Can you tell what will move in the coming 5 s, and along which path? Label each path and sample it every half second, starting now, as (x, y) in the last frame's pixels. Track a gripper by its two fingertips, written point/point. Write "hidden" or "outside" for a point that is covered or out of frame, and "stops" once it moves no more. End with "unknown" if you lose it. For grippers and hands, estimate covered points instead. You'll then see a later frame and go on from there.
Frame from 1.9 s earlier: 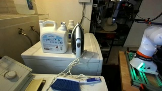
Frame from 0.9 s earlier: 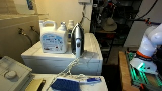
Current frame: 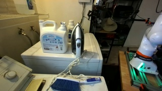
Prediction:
gripper: (95, 21)/(89, 20) (92, 24)/(86, 23) (91, 26)/(85, 24) (88, 28)/(83, 26) (86, 29)/(81, 28) (85, 30)/(80, 29) (85, 33)/(81, 31) (84, 34)/(82, 34) (83, 32)/(79, 30) (84, 32)/(79, 30) (85, 31)/(80, 30)

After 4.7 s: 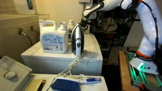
gripper: (84, 32)/(79, 30) (86, 32)/(81, 31) (86, 31)/(81, 30) (84, 33)/(82, 32) (82, 32)/(82, 32) (85, 27)/(81, 27) (87, 27)/(82, 27) (85, 30)/(80, 29) (84, 32)/(81, 31) (83, 32)/(81, 32) (85, 34)/(82, 34)

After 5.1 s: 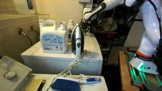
gripper: (85, 34)/(82, 34) (87, 32)/(82, 31) (85, 32)/(84, 31) (85, 30)/(83, 30) (88, 29)/(83, 28) (88, 30)/(82, 29) (86, 31)/(83, 30) (84, 30)/(84, 30) (84, 29)/(83, 29) (85, 30)/(81, 29) (85, 31)/(81, 30)

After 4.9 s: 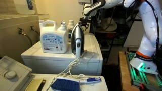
small blue lid: (83, 30) (83, 30) (83, 30) (83, 30) (83, 30) (83, 30) (83, 30) (83, 30) (83, 30) (84, 31) (85, 33)
gripper: (85, 31)/(80, 30) (85, 31)/(82, 31) (84, 30)/(81, 29) (84, 30)/(81, 29) (85, 31)/(82, 31) (85, 31)/(81, 31) (85, 31)/(82, 31) (84, 30)/(81, 30) (84, 31)/(82, 31) (83, 31)/(82, 30) (84, 32)/(83, 32)

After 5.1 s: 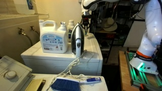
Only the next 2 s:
small blue lid: (86, 33) (87, 36) (88, 38) (88, 40) (87, 40)
gripper: (87, 32)/(85, 32) (91, 35)/(90, 36) (92, 36)/(89, 37) (92, 34)/(86, 35) (92, 28)/(85, 28)

